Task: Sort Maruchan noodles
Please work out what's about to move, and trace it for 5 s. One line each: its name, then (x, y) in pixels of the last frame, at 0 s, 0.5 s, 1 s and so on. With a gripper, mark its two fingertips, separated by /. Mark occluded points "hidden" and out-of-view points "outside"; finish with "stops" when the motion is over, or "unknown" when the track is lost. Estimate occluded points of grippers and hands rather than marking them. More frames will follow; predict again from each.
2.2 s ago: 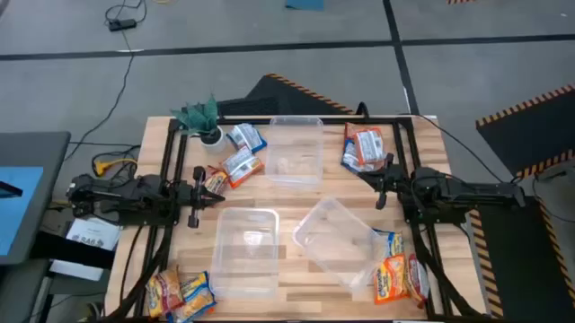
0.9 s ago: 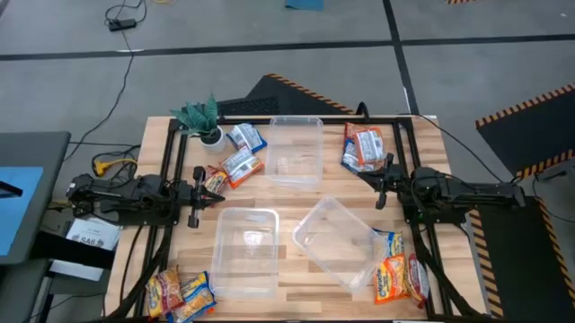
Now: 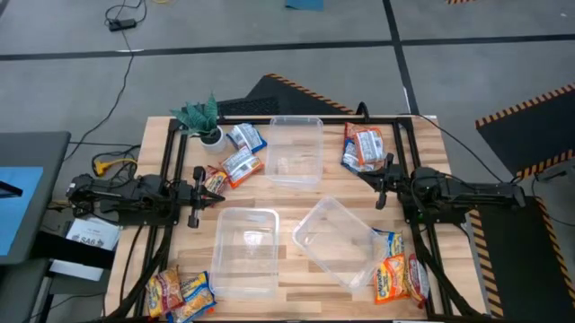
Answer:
orange noodle packet: (369, 146) (369, 146) (369, 146) (369, 146) (369, 146) (369, 146) (369, 146) (369, 146) (369, 146) (374, 144) (364, 131)
robot's right gripper: (358, 175)/(359, 174) (358, 175)/(359, 174) (358, 175)/(359, 174) (358, 175)/(359, 174) (358, 175)/(359, 174) (359, 171)/(360, 170) (365, 140)/(367, 138) (366, 142)/(379, 139) (359, 144)/(372, 142) (367, 144)/(369, 144) (360, 131)/(360, 131)

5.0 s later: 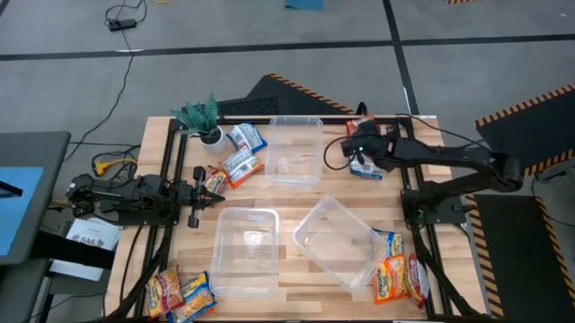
orange noodle packet: (364, 131) (310, 144) (294, 170) stops
red noodle packet: (364, 135) (364, 135) (364, 135) (364, 135) (364, 135) (364, 135) (363, 134) (351, 139) (326, 158) (319, 193) (326, 224)
robot's right gripper: (360, 131)/(360, 131) (308, 144)/(308, 144) (296, 152)/(301, 144) (352, 141)/(365, 134) (363, 134)/(376, 134) (361, 134)/(373, 135) (367, 140)/(367, 140) (364, 127)/(364, 127) (331, 146)/(331, 146) (318, 194)/(318, 194) (330, 223)/(330, 223)

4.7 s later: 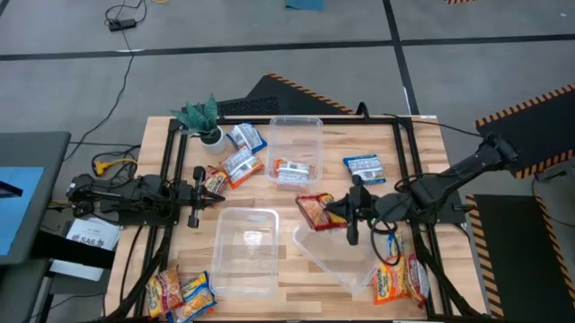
red noodle packet: (322, 212) (329, 231) (334, 245) (337, 251) stops
blue noodle packet: (364, 169) (364, 169) (364, 169) (364, 169) (364, 169) (364, 169) (363, 168) (363, 166) (357, 156) (334, 150) (305, 175)
robot's right gripper: (324, 207)/(324, 207) (331, 227)/(331, 227) (331, 229)/(331, 225) (328, 190)/(334, 180) (360, 164)/(370, 160) (356, 167)/(366, 164) (355, 170)/(365, 167) (360, 168)/(361, 168) (359, 158)/(359, 158) (339, 143)/(339, 143) (298, 180)/(298, 180)

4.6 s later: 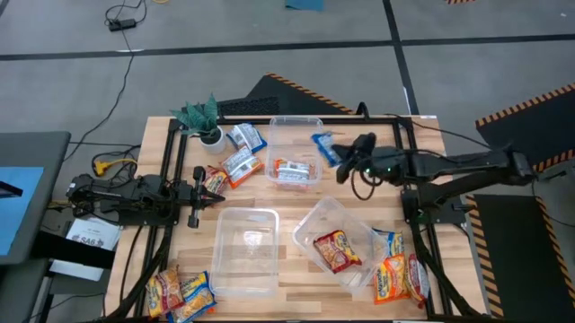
blue noodle packet: (329, 149) (299, 182) (269, 215) (245, 242) (245, 242) (247, 246) (250, 252) (252, 258) stops
robot's right gripper: (331, 147)/(331, 147) (290, 190)/(290, 190) (257, 232)/(257, 232) (250, 241)/(250, 241) (250, 242)/(250, 242) (250, 242)/(250, 242) (250, 242)/(250, 240) (250, 242)/(250, 240) (259, 229)/(258, 227) (297, 195)/(298, 193) (325, 174)/(326, 172)

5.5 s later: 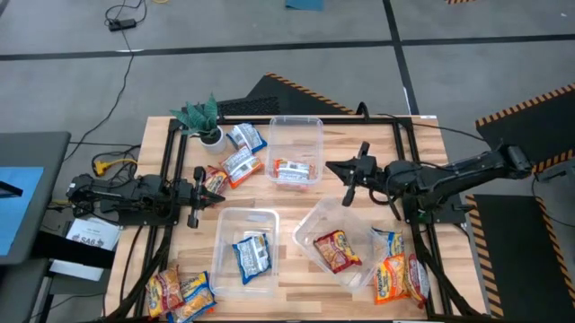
red noodle packet: (209, 186) (209, 186) (209, 186) (209, 186) (211, 187) (214, 186) (214, 179) (223, 171) (242, 162) (280, 204) (321, 228)
robot's left gripper: (225, 200)/(225, 200) (222, 175)/(222, 178) (207, 167)/(214, 173) (201, 176)/(210, 181) (208, 181)/(216, 186) (210, 186)/(211, 186) (211, 177)/(211, 177) (217, 170)/(217, 170) (236, 158)/(236, 158) (275, 195)/(275, 195) (323, 227)/(323, 227)

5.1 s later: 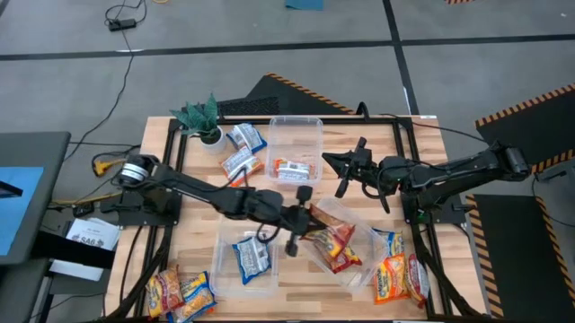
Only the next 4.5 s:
robot's left gripper: (328, 226)/(328, 226) (329, 218)/(327, 227) (275, 192)/(275, 203) (231, 162)/(235, 169) (227, 160)/(233, 165) (233, 160)/(239, 164) (239, 162)/(244, 167) (240, 168)/(241, 168) (239, 163)/(239, 163) (237, 153)/(237, 153)

